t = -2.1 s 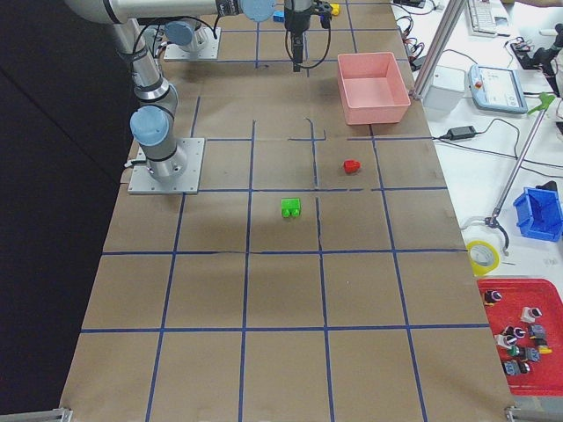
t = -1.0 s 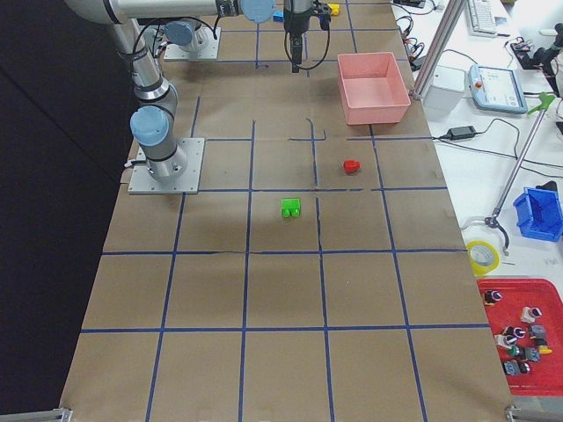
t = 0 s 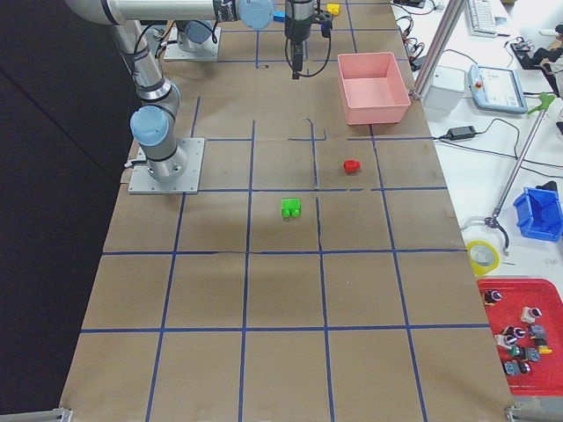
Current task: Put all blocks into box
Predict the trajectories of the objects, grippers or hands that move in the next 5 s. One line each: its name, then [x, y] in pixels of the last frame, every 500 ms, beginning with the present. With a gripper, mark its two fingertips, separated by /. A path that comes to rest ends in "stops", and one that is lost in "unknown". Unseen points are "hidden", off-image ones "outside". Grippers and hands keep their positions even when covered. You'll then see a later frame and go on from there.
green block: [291, 207] [291, 207] [291, 207] [291, 207] [291, 207] [291, 207] [291, 207] [291, 207] [291, 207] [303, 192] [318, 167]
robot's left gripper: outside outside outside outside [289, 0]/[284, 7] [291, 10]/[285, 17] [291, 14]/[285, 21] [290, 17]/[286, 22] [290, 12]/[286, 17] outside outside
robot's right gripper: [295, 64]/[296, 81] [296, 102]/[299, 123] [288, 142]/[289, 164] [287, 170]/[286, 193] [294, 186]/[294, 208] [294, 193]/[293, 215] [291, 197]/[290, 218] [288, 199]/[287, 220] [285, 204]/[284, 220] [292, 204]/[292, 218] [307, 175]/[309, 189]

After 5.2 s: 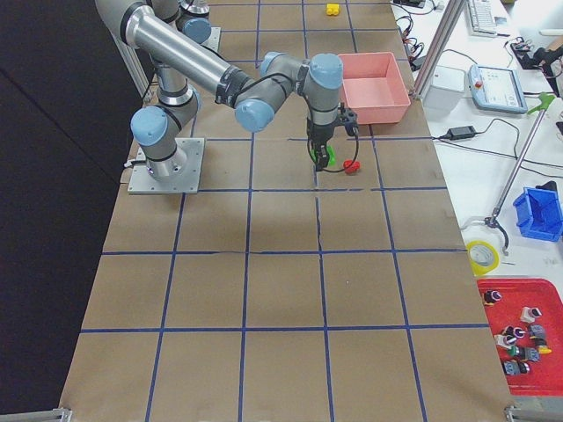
green block: [325, 156] [339, 108] [353, 89] hidden hidden hidden hidden hidden [353, 94] stops
blue block: hidden hidden [373, 33] hidden hidden hidden hidden hidden hidden [360, 84] [360, 84]
robot's left gripper: outside outside [368, 30]/[373, 36] [370, 58]/[375, 64] [370, 48]/[378, 57] [369, 13]/[377, 21] outside outside outside outside [332, 2]/[333, 10]
robot's right gripper: [316, 154]/[320, 168] [330, 109]/[334, 123] [345, 86]/[348, 101] [357, 68]/[361, 83] [369, 61]/[373, 76] [369, 58]/[373, 77] [359, 55]/[362, 79] [360, 85]/[365, 107] [360, 120]/[364, 140] [353, 145]/[355, 164] [347, 154]/[349, 172]

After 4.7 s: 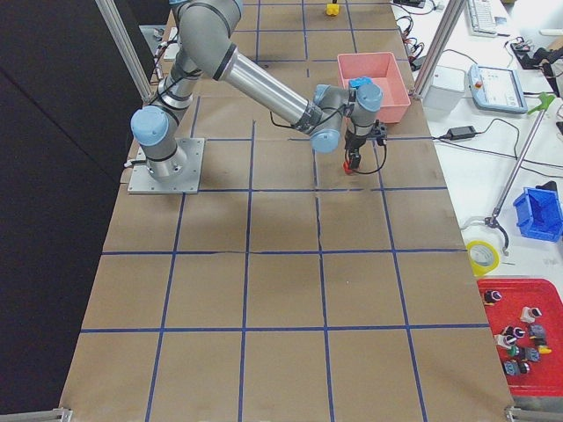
red block: [352, 166] [352, 166] [354, 158] [359, 141] [370, 107] [380, 73] [378, 72] [372, 80] [366, 89] stops
yellow block: [333, 10] [333, 10] [333, 10] [333, 10] hidden hidden hidden hidden [366, 47] [364, 57] [360, 72]
robot's left gripper: outside/[335, 5] [332, 4]/[333, 12] [332, 7]/[333, 15] [331, 10]/[332, 16] [333, 5]/[334, 11] outside outside outside/[361, 3] [363, 33]/[367, 40] [363, 60]/[367, 68] [364, 46]/[372, 57]
robot's right gripper: [348, 150]/[350, 169] [347, 156]/[349, 173] [349, 162]/[350, 169] [352, 138]/[353, 146] [363, 82]/[363, 91] [377, 63]/[378, 72] [375, 58]/[377, 78] [367, 62]/[369, 83] [346, 58]/[351, 78] [308, 48]/[314, 68] [279, 57]/[283, 76]

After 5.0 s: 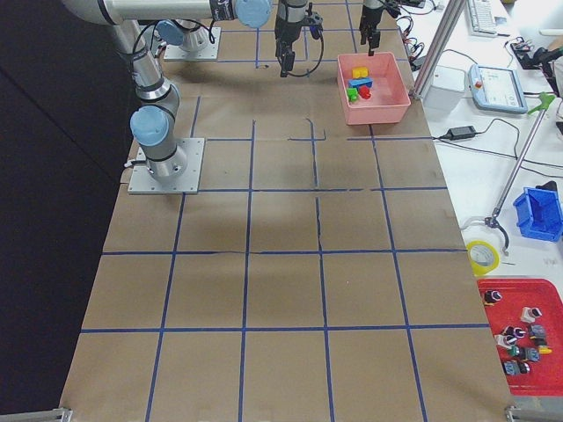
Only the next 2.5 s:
robot's left gripper: [364, 43]/[371, 54] [348, 5]/[353, 14] outside outside stops

